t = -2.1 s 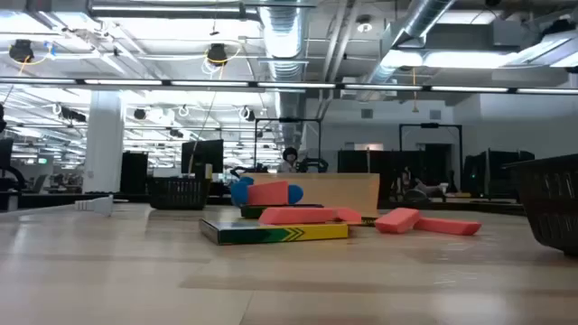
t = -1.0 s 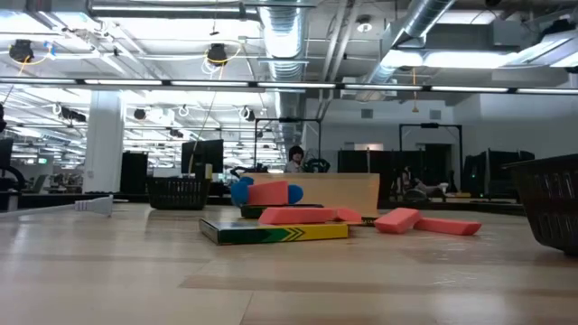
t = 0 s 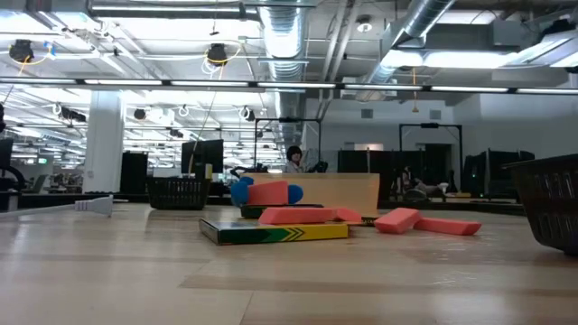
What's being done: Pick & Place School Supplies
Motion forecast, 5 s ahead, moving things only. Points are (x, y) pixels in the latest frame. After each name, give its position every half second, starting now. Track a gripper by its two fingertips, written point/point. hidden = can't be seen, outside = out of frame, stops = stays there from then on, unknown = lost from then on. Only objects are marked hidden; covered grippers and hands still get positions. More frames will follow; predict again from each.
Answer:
blue plastic item: (268, 192) (268, 192) (268, 192) (268, 192) (268, 192) (268, 192) (268, 192) (268, 192) (268, 192) (268, 192) (262, 179)
blue plastic item: (246, 194) (246, 194) (246, 194) (246, 194) (246, 194) (246, 194) (246, 194) (246, 194) (246, 194) (246, 194) (234, 200)
pink eraser: (267, 193) (267, 193) (267, 193) (267, 193) (267, 193) (267, 193) (267, 193) (267, 193) (267, 193) (267, 193) (236, 203)
robot's left gripper: outside outside outside outside (254, 13)/(255, 1) (248, 124)/(255, 110) (253, 158)/(264, 145) (243, 171)/(256, 159) (238, 191)/(253, 180) (240, 198)/(264, 181) (245, 216)/(264, 204)

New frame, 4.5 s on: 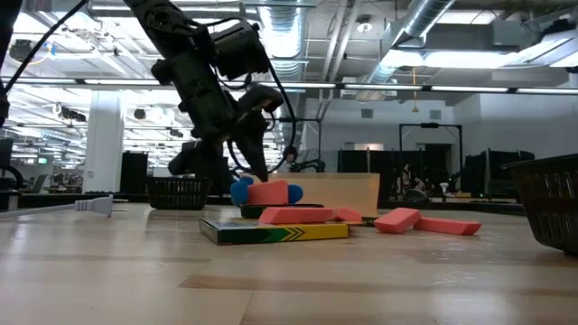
blue plastic item: (268, 192) (262, 179) (259, 156) (256, 108) (220, 127) (190, 147) (172, 169) (178, 167) (180, 168) (175, 175) (172, 181)
blue plastic item: (246, 194) (234, 200) (224, 204) stops
pink eraser: (267, 193) (236, 203) (211, 211) stops
robot's left gripper: (240, 198)/(264, 181) (245, 216)/(264, 204) (262, 181)/(267, 177) (269, 112)/(272, 108) (210, 144)/(214, 142) (182, 157)/(185, 156) (170, 181)/(174, 180) (175, 179)/(179, 178) (177, 178)/(182, 177) (174, 179)/(192, 173) (205, 161)/(222, 150)

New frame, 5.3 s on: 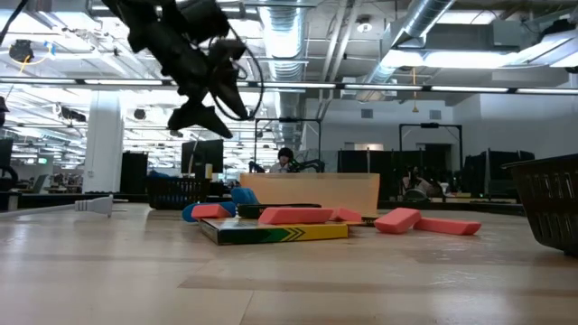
blue plastic item: (222, 205) (222, 205) (222, 205) (220, 203) (218, 202) (231, 183) (241, 128) (213, 142) (185, 155) (176, 171) (178, 175)
robot's left gripper: (231, 136)/(245, 119) (209, 175)/(232, 156) (212, 204)/(236, 189) (207, 222)/(227, 213) (217, 220)/(221, 218) (232, 194)/(236, 192) (231, 138)/(234, 136) (193, 152)/(196, 151) (179, 161)/(182, 161) (167, 179)/(171, 179) (169, 180)/(179, 178)

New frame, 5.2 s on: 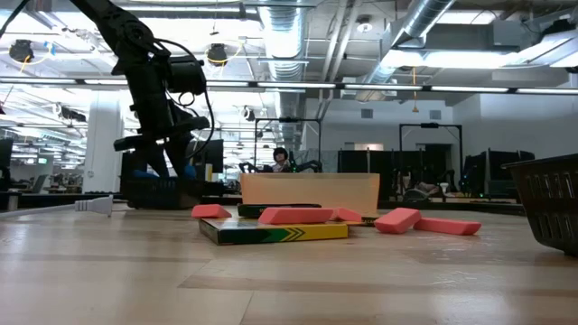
yellow and green crayon box: (279, 211) (279, 211) (279, 211) (279, 211) (279, 211) (279, 211) (279, 211) (279, 211) (279, 211) (283, 211) (292, 210)
robot's left gripper: (168, 180)/(181, 178) (183, 166)/(196, 161) (219, 100)/(228, 86) (286, 14)/outside (292, 65)/(293, 38) (259, 141)/(260, 123) (255, 165)/(257, 147) (249, 206)/(252, 192) (252, 217)/(255, 203) (247, 217)/(250, 200) (256, 206)/(257, 200)
robot's right gripper: outside outside outside outside (396, 12)/(403, 31) (376, 4)/(384, 25) outside/(380, 18) outside/(381, 14) outside/(377, 4) stops

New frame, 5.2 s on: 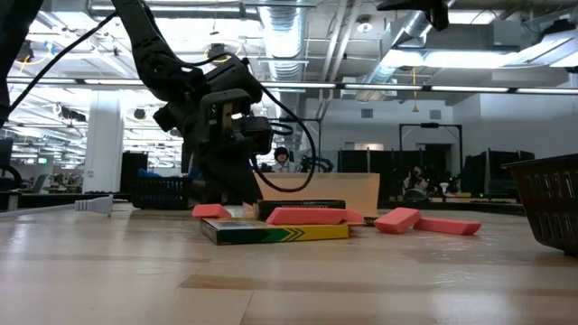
pink Ticonderoga eraser: (306, 216) (320, 224) (323, 227) stops
yellow and green crayon box: (296, 209) (326, 191) (342, 141) (339, 111) (322, 138) (321, 169) (317, 180) (315, 184) (315, 184) (315, 187) (314, 195)
robot's left gripper: (259, 201)/(259, 200) (281, 164)/(281, 164) (328, 74)/(328, 74) (324, 71)/(324, 71) (307, 107)/(307, 107) (314, 134)/(315, 132) (307, 68)/(308, 54) outside (327, 101)/(329, 89) (334, 140)/(337, 128) (310, 168)/(314, 158)
robot's right gripper: outside/(376, 9) outside outside outside outside outside outside outside outside/(365, 9) stops

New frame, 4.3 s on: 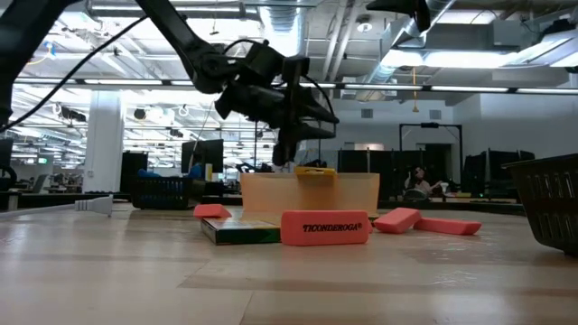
pink eraser: (211, 211) (211, 211) (211, 211) (211, 211) (211, 211) (211, 211) (211, 211) (211, 211) (209, 213) (202, 218) (201, 219)
yellow and green crayon box: (315, 184) (314, 192) (313, 199) hidden hidden hidden hidden hidden hidden hidden hidden
yellow and green crayon box: (274, 231) (274, 231) (274, 231) (274, 231) (274, 231) (274, 231) (274, 231) (274, 231) (266, 231) (246, 232) (236, 232)
yellow and green crayon box: (321, 219) (321, 219) (321, 219) (321, 219) (321, 219) (321, 219) (321, 219) (321, 219) (315, 220) (302, 220) (295, 220)
robot's left gripper: (335, 133)/(338, 121) (319, 157)/(323, 147) (300, 178)/(305, 169) (303, 76)/(306, 65) (316, 69)/(315, 51) (302, 181)/(301, 165) (302, 210)/(302, 197) (315, 210)/(316, 198) (348, 229)/(348, 213) (313, 244)/(310, 231) (300, 225)/(297, 215)
robot's right gripper: outside/(365, 8) outside/(364, 7) outside/(364, 5) outside outside outside stops

